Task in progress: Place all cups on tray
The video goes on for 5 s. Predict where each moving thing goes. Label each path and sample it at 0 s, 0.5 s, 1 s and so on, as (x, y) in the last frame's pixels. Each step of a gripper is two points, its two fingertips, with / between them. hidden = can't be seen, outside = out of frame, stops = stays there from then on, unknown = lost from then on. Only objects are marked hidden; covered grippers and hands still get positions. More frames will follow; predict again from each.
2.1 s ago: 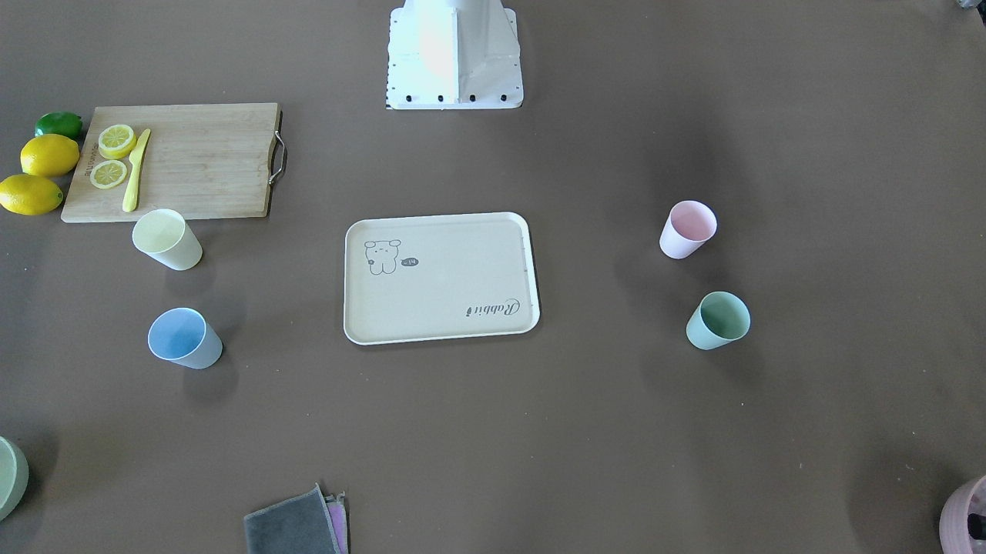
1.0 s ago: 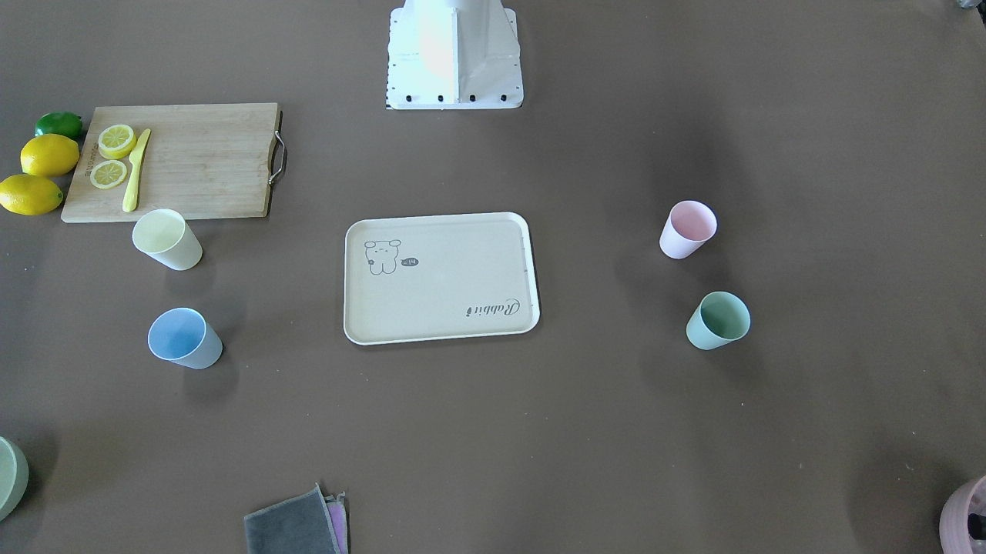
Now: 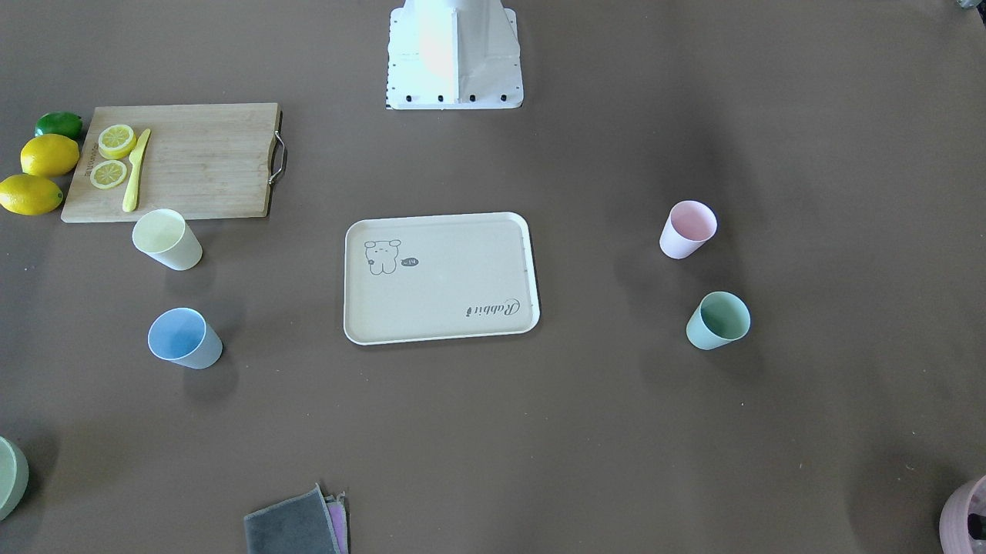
robot's left gripper: outside outside outside outside outside outside outside/(966, 223) (929, 245)/(877, 242) (911, 248)/(858, 245) stops
robot's right gripper: outside outside outside outside outside outside outside outside (106, 262)/(47, 261) (157, 255)/(99, 254) (153, 234)/(99, 236)

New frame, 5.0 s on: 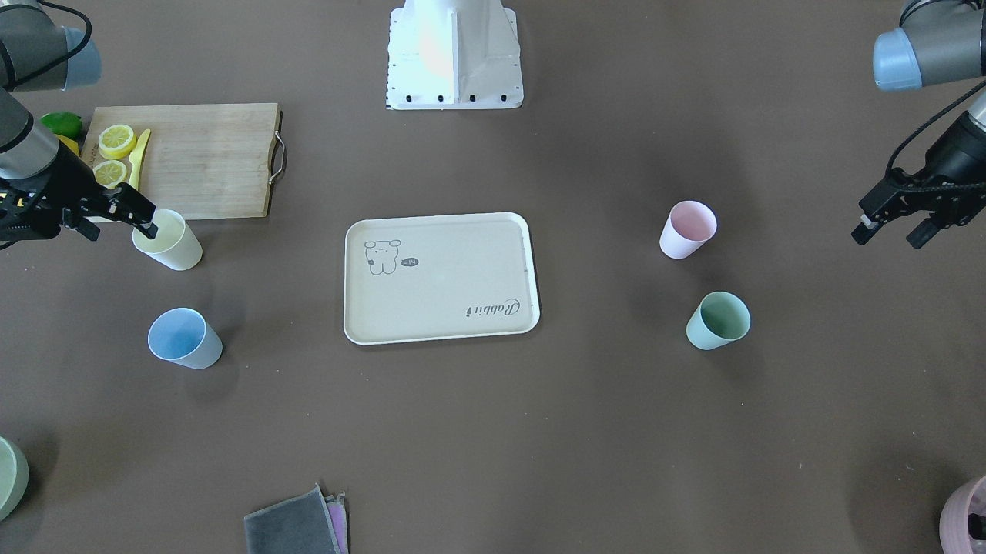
pale yellow cup: (168, 240) (174, 239) (180, 239) (211, 243) (230, 236) (246, 229) (266, 226) (285, 224) (327, 225) (373, 228) (400, 241)
pink cup: (687, 229) (687, 229) (687, 229) (687, 229) (687, 229) (687, 229) (688, 228) (689, 226) (637, 231) (576, 236) (532, 232)
robot's left gripper: (910, 245)/(858, 241) (909, 245)/(856, 241) (907, 247)/(855, 242) (857, 246)/(807, 241) (769, 236)/(722, 231) (743, 222)/(698, 216) (731, 228)/(698, 224) (704, 230)/(702, 230) (651, 243)/(649, 243) (587, 242)/(585, 242) (554, 236)/(553, 236)
robot's right gripper: (153, 234)/(99, 236) (157, 232)/(116, 234) (159, 238)/(158, 238) (190, 245)/(189, 246) (209, 231)/(207, 231) (223, 228)/(222, 228) (243, 226)/(241, 226) (274, 223)/(272, 223) (308, 232)/(306, 232) (350, 224)/(348, 224) (382, 246)/(380, 246)

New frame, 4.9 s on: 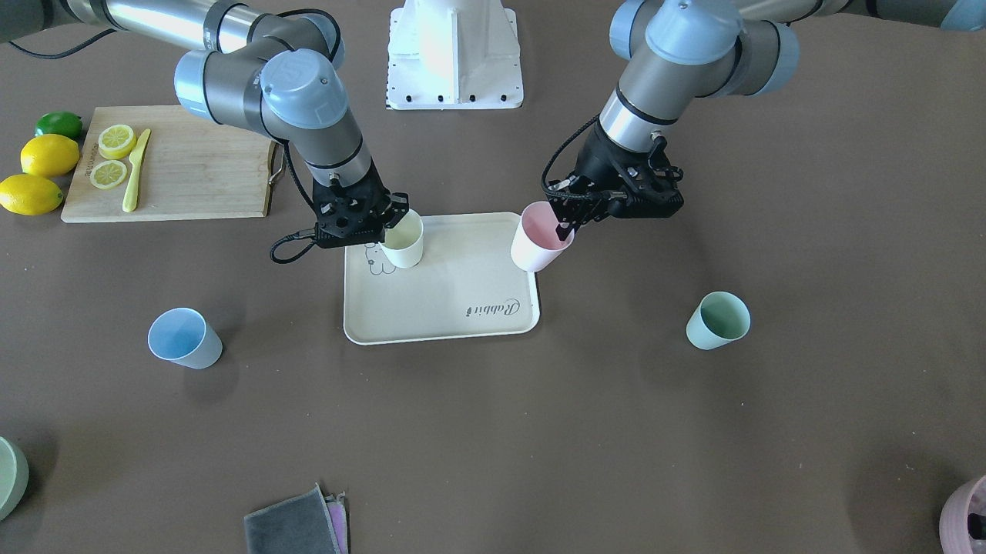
pink cup: (541, 235) (512, 223) (494, 216) (485, 216) (488, 222) stops
blue cup: (185, 339) (185, 339) (185, 339) (185, 339) (185, 339) (186, 338) (193, 334) (200, 329) (205, 326) (244, 317) (283, 308)
robot's left gripper: (564, 238)/(562, 238) (532, 226)/(530, 226) (508, 210)/(507, 210) (503, 213)/(501, 214) (513, 226)/(507, 226) (534, 220)/(487, 223) (541, 224)/(489, 227) (578, 245)/(522, 245) (697, 294)/(635, 289) (778, 334)/(716, 326) (801, 343)/(741, 333)
robot's right gripper: (379, 239)/(378, 239) (377, 254)/(372, 254) (366, 243)/(316, 246) (292, 278)/(229, 275) (207, 314)/(140, 311) (174, 330)/(110, 329) (178, 329)/(127, 330) (175, 330)/(172, 330) (187, 322)/(185, 323) (224, 316)/(222, 317) (260, 307)/(258, 307)

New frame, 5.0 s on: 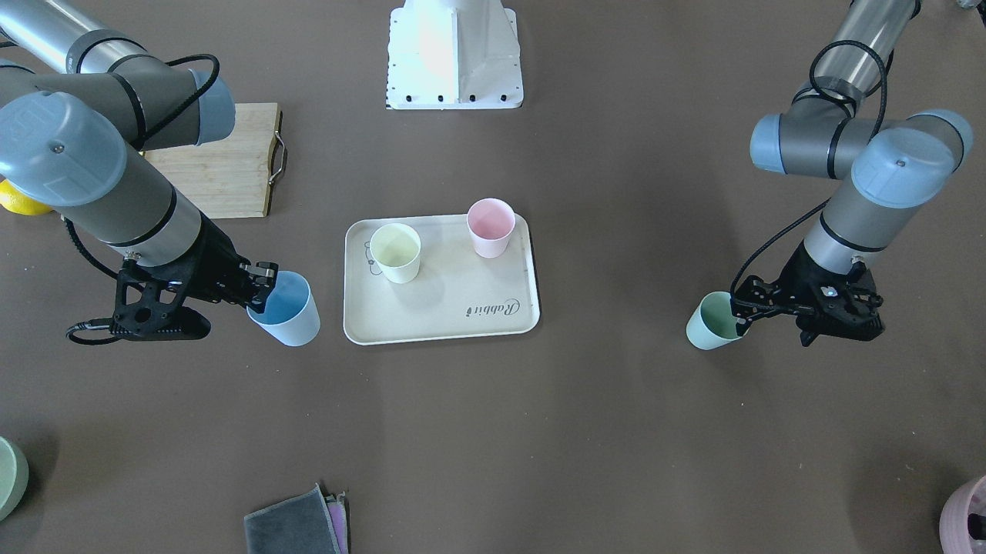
blue cup: (283, 308) (300, 303) (317, 298) (340, 296) (371, 297) (375, 301) (378, 305) stops
green cup: (718, 320) (718, 320) (718, 320) (711, 316) (695, 308) (628, 290) (561, 273) (516, 266) (503, 272) stops
robot's left gripper: (801, 343)/(741, 333) (786, 333)/(731, 324) (749, 327)/(731, 325) (731, 322)/(729, 322) (719, 315)/(717, 315) (679, 303)/(677, 303) (570, 274)/(568, 274) (533, 266)/(531, 266) (524, 275)/(522, 275) (527, 281)/(509, 281) (559, 282)/(502, 280)
robot's right gripper: (260, 307)/(258, 307) (275, 303)/(273, 303) (302, 296)/(300, 296) (327, 293)/(325, 293) (350, 297)/(348, 298) (373, 306)/(351, 307) (348, 321)/(286, 322) (269, 347)/(201, 348) (202, 358)/(130, 364) (131, 368)/(54, 373) (26, 364)/outside

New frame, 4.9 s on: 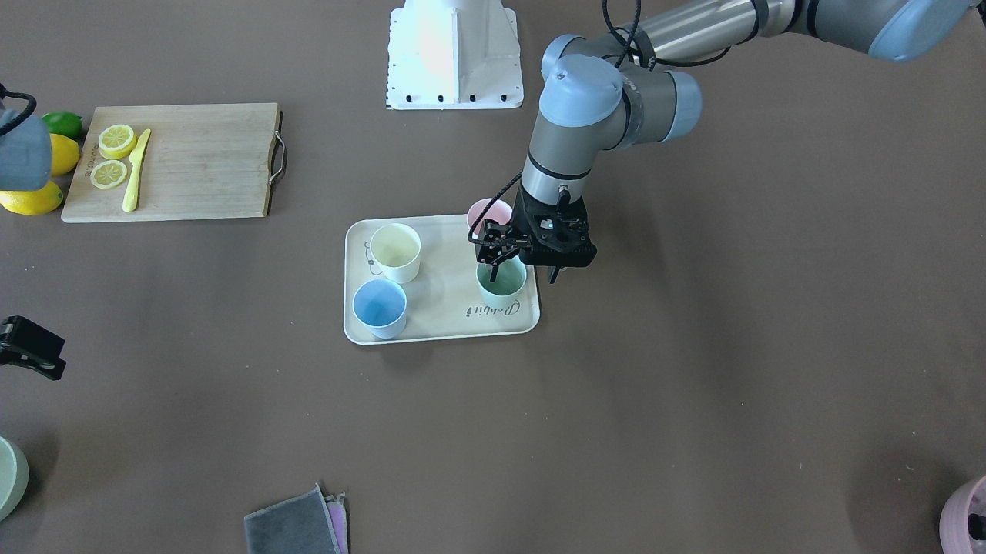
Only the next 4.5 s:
robot's left gripper: (542, 282)/(498, 281) (623, 293)/(564, 291) (805, 316)/(738, 314) outside/(916, 292) outside outside stops
robot's right gripper: (61, 371)/outside outside outside outside outside outside outside outside stops

